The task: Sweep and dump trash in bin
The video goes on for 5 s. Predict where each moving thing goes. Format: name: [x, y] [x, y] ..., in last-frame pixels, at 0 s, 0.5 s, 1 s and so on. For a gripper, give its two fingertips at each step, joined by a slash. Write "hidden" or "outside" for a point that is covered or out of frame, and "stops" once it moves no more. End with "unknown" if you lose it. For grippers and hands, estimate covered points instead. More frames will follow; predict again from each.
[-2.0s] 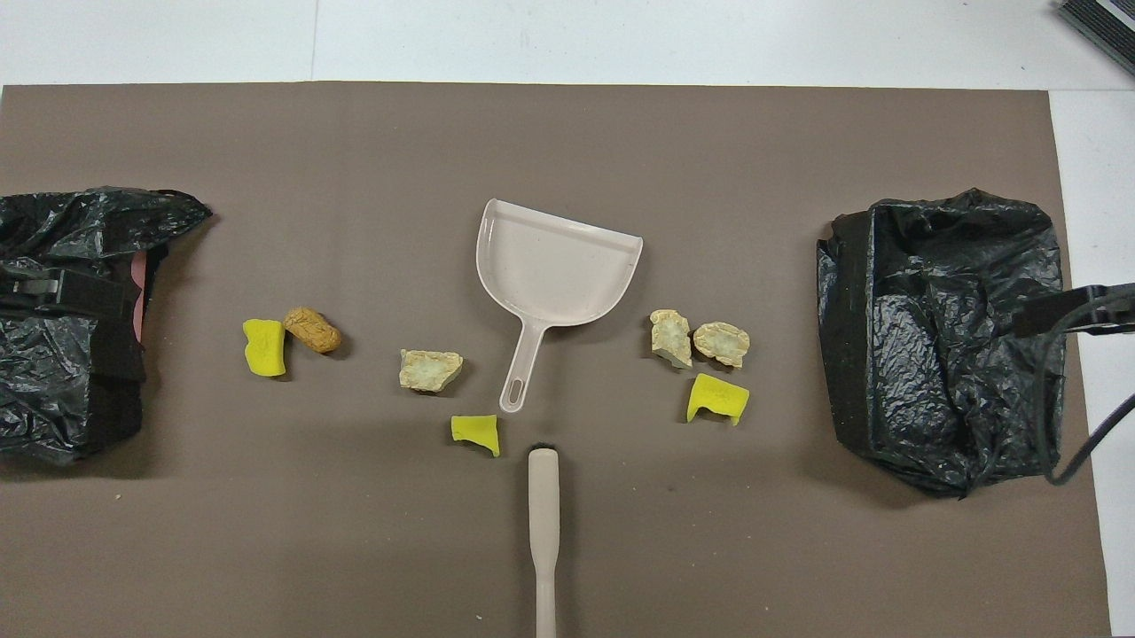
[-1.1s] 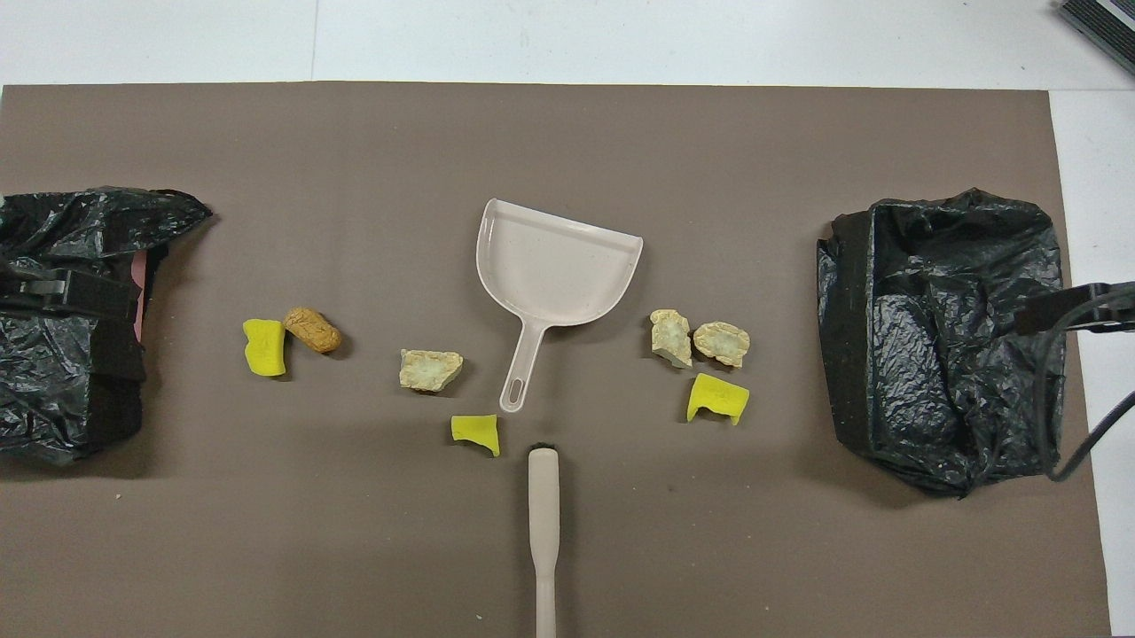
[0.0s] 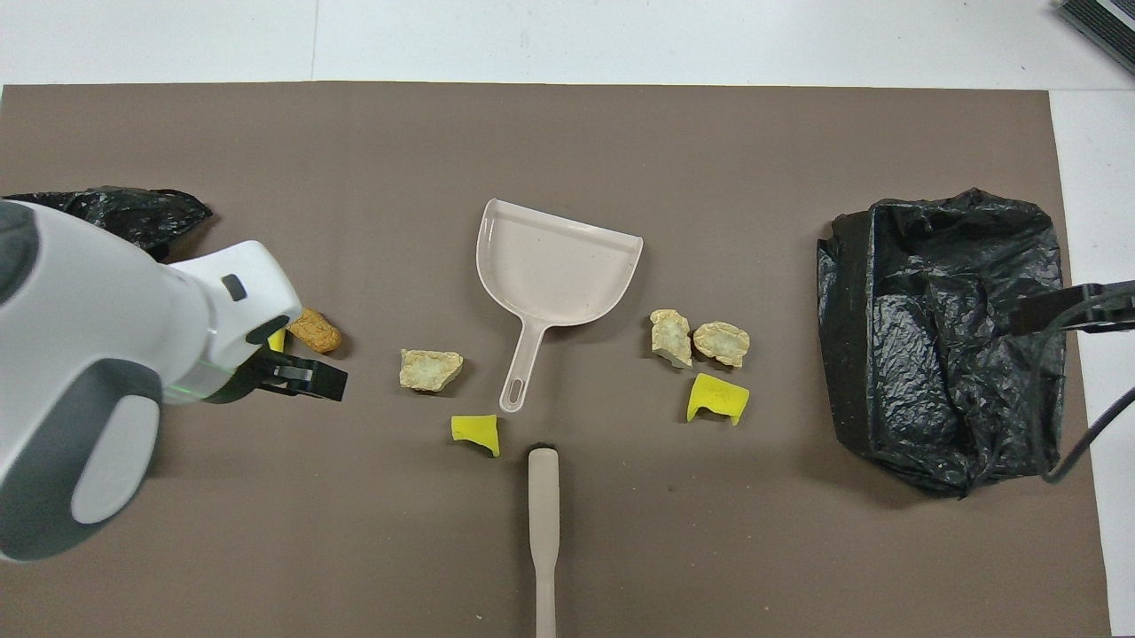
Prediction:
beige hand brush: [544, 548] [544, 548] [544, 548] [545, 548] [546, 549] [545, 554] [542, 556] [539, 556] [472, 501] [426, 463] [277, 359]
robot's left gripper: [327, 386]/[245, 372] [478, 461]/[399, 449] [562, 546]/[492, 540] [581, 577]/[512, 576] [560, 588]/[542, 589] [561, 589]/[540, 591] [561, 600]/[532, 603] [554, 606]/[535, 609] [499, 544]/[480, 551] [384, 452]/[363, 460] [247, 384]/[227, 389]
robot's right gripper: [1120, 318]/[1019, 322] [1119, 318]/[1019, 322] [1119, 318]/[1019, 322] [1119, 318]/[1018, 322] [1119, 318]/[1018, 322] [1115, 318]/[1014, 323] [1095, 320]/[996, 329] [1089, 326]/[991, 334] [1082, 332]/[984, 338] [977, 348]/[880, 345] [711, 340]/[633, 317]

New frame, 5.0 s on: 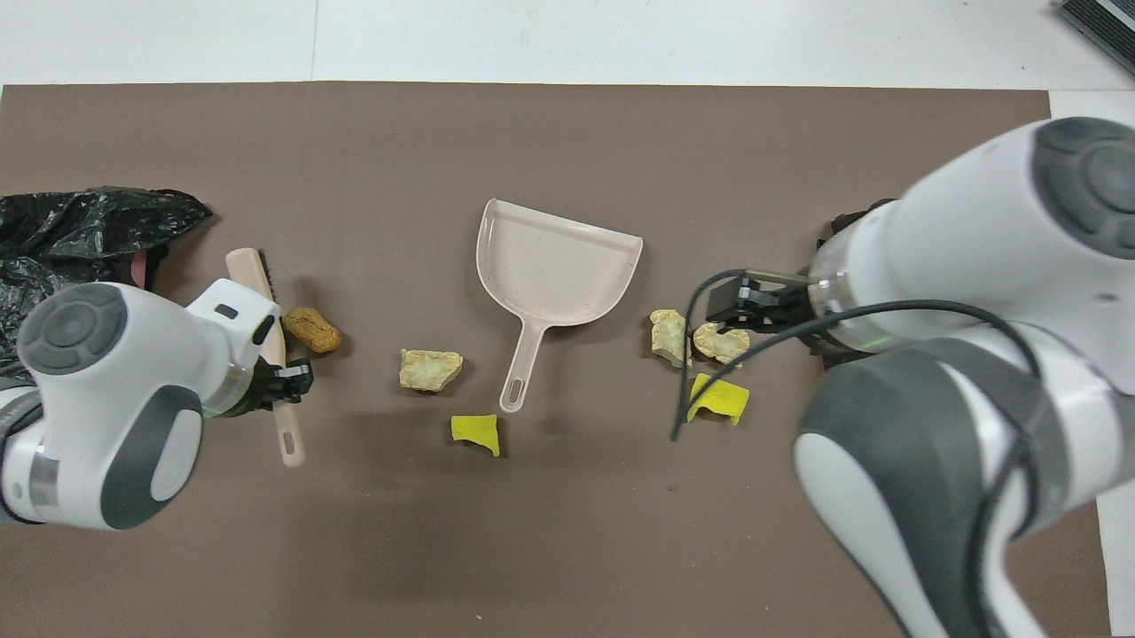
beige dustpan: [555, 280] [555, 280] [555, 280] [555, 280] [554, 276] [579, 279] [630, 350] [583, 405] [559, 407] [547, 405] [544, 400]
beige hand brush: [268, 353] [171, 358] [242, 362] [274, 369] [320, 386] [352, 412] [356, 414] [366, 418] [381, 426] [488, 472] [469, 440]
yellow sponge piece: hidden [264, 347] [278, 356] [310, 365] [354, 383] [389, 405] [392, 407] [403, 411] [417, 416] [525, 444] [525, 441]
brown nugget: [312, 330] [312, 330] [312, 330] [331, 328] [377, 339] [413, 344] [415, 344] [421, 343] [433, 340] [484, 332] [484, 330]
bread piece: [429, 369] [429, 369] [429, 369] [429, 369] [436, 369] [454, 370] [454, 370] [457, 371] [463, 373] [538, 374] [548, 374]
small yellow sponge piece: [475, 432] [475, 432] [475, 432] [475, 432] [475, 432] [475, 432] [475, 432] [473, 430] [466, 420] [551, 447] [550, 443]
robot's left gripper: [239, 383]/[219, 388] [178, 404]/[159, 404] [243, 407]/[225, 405] [297, 418]/[279, 414] [329, 444]/[311, 440] [353, 455]/[334, 452] [360, 457]/[341, 455] [365, 459]/[346, 457] [413, 482]/[394, 481] [506, 532]/[487, 529] [481, 487]/[460, 486]
robot's right gripper: [696, 341]/[620, 317] [548, 378]/[485, 353] [556, 373]/[493, 348] [549, 380]/[508, 364] [547, 358]/[524, 355] [653, 350]/[630, 359] [749, 405]/[738, 429] [687, 437]/[680, 460] [646, 442]/[637, 464] stops

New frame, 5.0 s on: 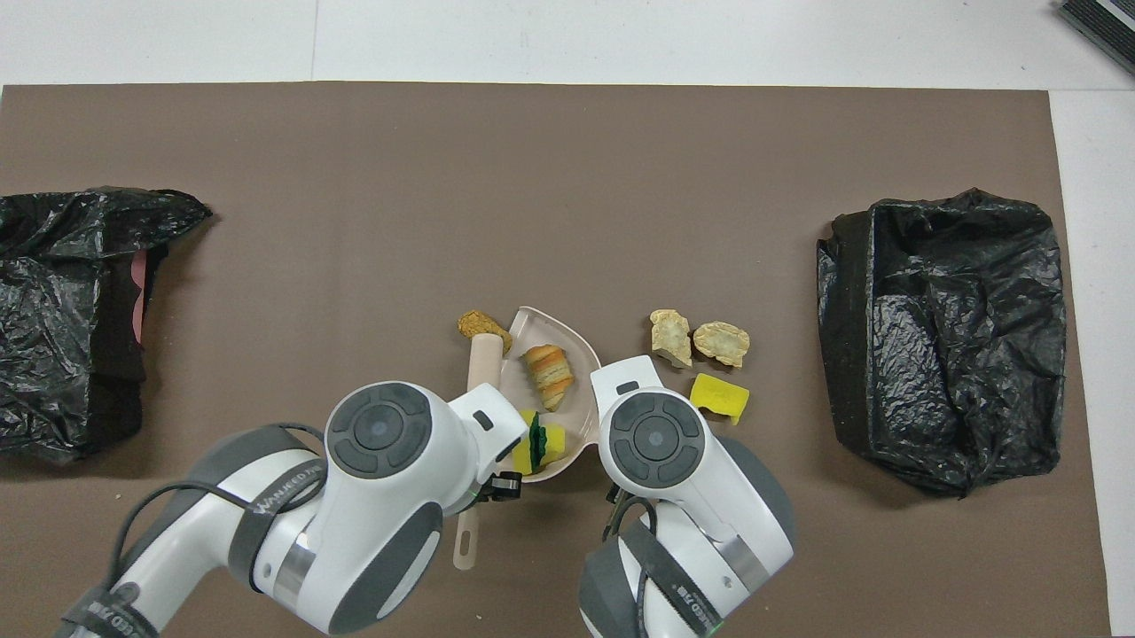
beige dustpan: [544, 401] [541, 397] [541, 397] [541, 397] [595, 374] [801, 309] [979, 324] [1043, 365] [1043, 377] [1023, 369] [892, 320]
beige hand brush: [475, 447] [405, 364] [469, 402] [485, 422] [473, 413] [475, 428] [492, 469] stops
yellow sponge piece: [525, 441] [527, 438] [527, 438] [527, 440] [577, 418] [772, 360] [952, 377] [1007, 416] [952, 430] [935, 427] [935, 427]
brown nugget: [484, 330] [486, 330] [537, 344] [550, 358] [598, 333] [798, 265] [959, 279] [972, 314] [892, 315] [890, 312] hidden
bread piece: [548, 374] [551, 370] [569, 374] [571, 381] [624, 359] [829, 298] [999, 307] [1019, 336] [918, 355] stops
small yellow sponge piece: [550, 443] [555, 441] [555, 441] [555, 441] [609, 421] [816, 366] [998, 377] [1044, 396] [970, 381] [945, 381] hidden
robot's left gripper: [488, 496]/[468, 495] [411, 401]/[392, 399] [466, 448]/[449, 441] [463, 456]/[446, 448] [443, 430]/[423, 432] [502, 477]/[484, 480] [513, 507]/[484, 512] [503, 448]/[439, 461] [434, 341]/[366, 354] [327, 277]/[253, 290] [180, 288]/[101, 295]
robot's right gripper: [645, 441]/[634, 462] [644, 441]/[633, 462] [644, 443]/[632, 464] [644, 443]/[632, 463] [709, 416]/[696, 437] [984, 363]/[970, 387] outside outside outside outside [993, 386]/[970, 409]

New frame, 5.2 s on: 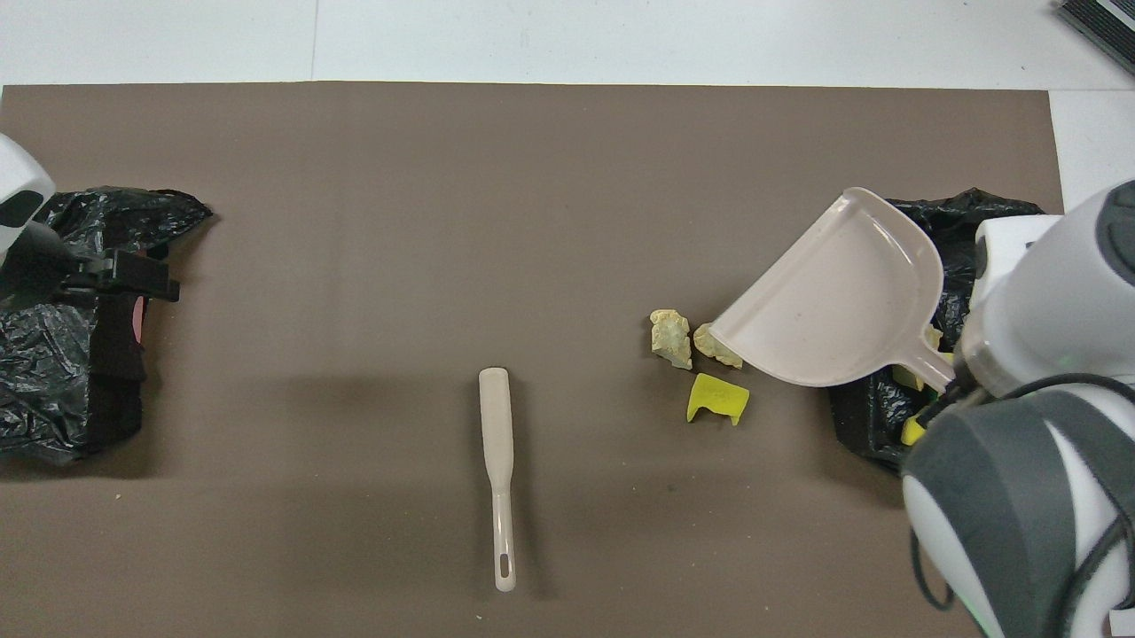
beige dustpan: [846, 303] [668, 255] [563, 187] [503, 191] [490, 204] [490, 204] [490, 204] [490, 204] [490, 204] [477, 194] [424, 159]
beige hand brush: [500, 473] [500, 473] [500, 473] [500, 473] [500, 473] [500, 473] [500, 473] [500, 473] [500, 473] [525, 470] [629, 451]
robot's left gripper: [156, 296]/[74, 303] [146, 313]/[57, 314] [146, 312]/[56, 313] [160, 314]/[70, 313] [193, 314]/[105, 309] [323, 282]/[245, 272] [457, 271]/[388, 273] [519, 290]/[453, 292] [512, 295]/[477, 296] [481, 269]/[459, 271] [410, 246]/[387, 243]
robot's right gripper: [896, 383]/[869, 398] [662, 321]/[635, 325] [546, 271]/[523, 270] [504, 287]/[478, 286] [526, 282]/[460, 282] [533, 376]/[461, 382] [535, 499]/[467, 508] [539, 523]/[484, 531] [524, 528]/[484, 534] [523, 523]/[504, 525] [662, 507]/[639, 506]

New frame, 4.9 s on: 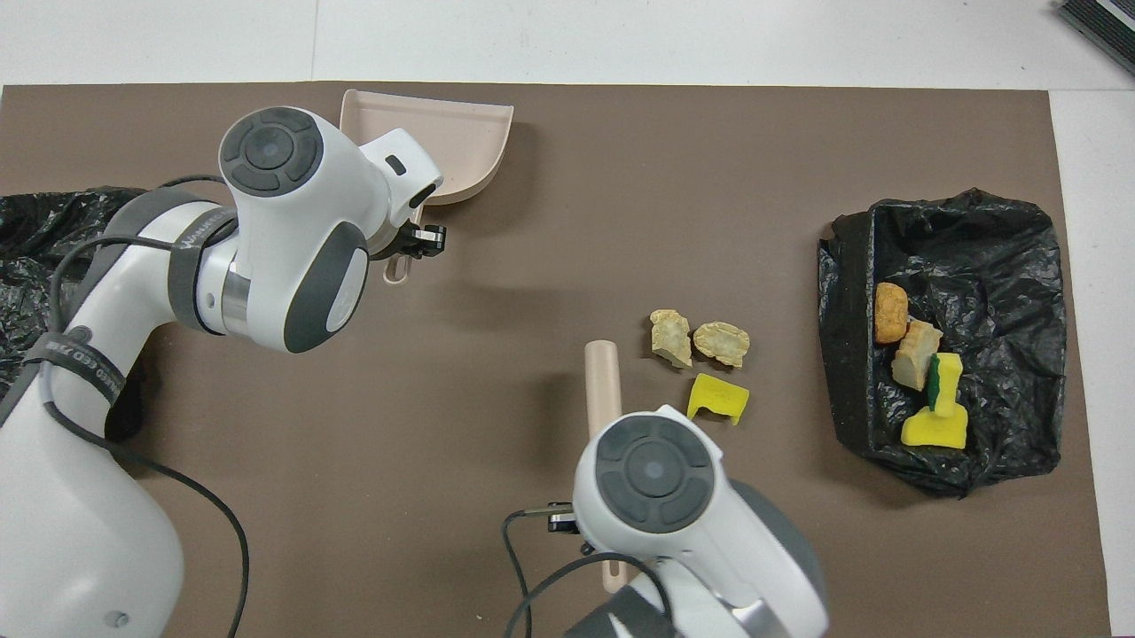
beige dustpan: [422, 161] [431, 152] [481, 193] [500, 249] [545, 346] [551, 356] [509, 337] [411, 327] [368, 338] [271, 332] [224, 318]
beige hand brush: [608, 461] [701, 419] [770, 402] [757, 405] [654, 413] [631, 405] [671, 424] [591, 495] [545, 497] [528, 487] [528, 487]
bread piece: [670, 337] [670, 337] [670, 337] [670, 337] [605, 323] [567, 309] [529, 287] [443, 276] [402, 288] [305, 281] [259, 266]
bread piece: [720, 342] [720, 342] [720, 342] [717, 342] [616, 357] [567, 348] [535, 331] [441, 320] [398, 331] [303, 323] [259, 311]
notched yellow sponge piece: [716, 397] [716, 397] [716, 397] [715, 397] [564, 401] [519, 376] [478, 354] [381, 340] [333, 351] [243, 346] [197, 334]
robot's left gripper: [417, 249]/[394, 247] [399, 246]/[380, 234] [386, 249]/[380, 228] [413, 321]/[411, 299] [437, 376]/[438, 354] [441, 377]/[441, 355] [394, 337]/[393, 315] [271, 325]/[275, 301] [221, 342]/[225, 319] [126, 341]/[129, 317] [10, 305]/[12, 280]
robot's right gripper: [624, 522]/[603, 522] [788, 434]/[767, 432] [797, 454]/[777, 454] [736, 462]/[717, 462] [659, 468]/[641, 467] [637, 455]/[617, 453] [713, 499]/[690, 500] [602, 563]/[581, 565] [546, 561]/[526, 561] [540, 547]/[521, 547] [548, 540]/[512, 541]

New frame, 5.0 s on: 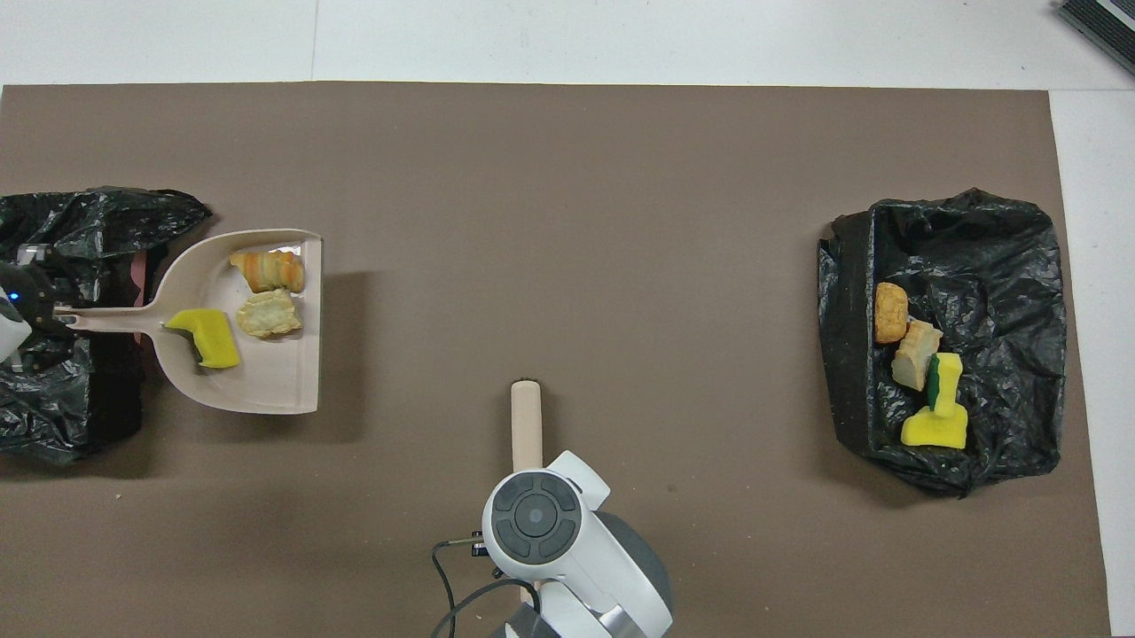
beige dustpan: [232, 321] [130, 286] [9, 282] hidden hidden [15, 227] [91, 194] [240, 171] [394, 184] [502, 208] [529, 214]
bread piece: [268, 269] [167, 234] [41, 230] [42, 223] [43, 222] [43, 222] hidden [43, 222] hidden [43, 222] [43, 222]
bread piece: [268, 314] [167, 278] [41, 280] [44, 269] [44, 268] [44, 268] hidden hidden hidden [44, 268] [44, 268]
notched yellow sponge piece: [206, 337] [103, 301] [1, 322] hidden [7, 323] [7, 323] [7, 323] [7, 323] hidden [7, 323] [7, 323]
robot's left gripper: [22, 308]/[23, 282] outside outside outside outside outside outside [186, 281]/[159, 270] [383, 303]/[357, 299] [513, 310]/[490, 309] [553, 314]/[532, 314]
robot's right gripper: [545, 541]/[514, 543] [599, 454]/[530, 449] [715, 372]/[642, 356] [904, 329]/[821, 313] [1003, 312]/[909, 291] [1107, 316]/[1001, 297] outside/[1070, 307] outside/[1060, 319] outside/[1053, 337] [1130, 343]/[1025, 341] [1130, 343]/[1025, 341]

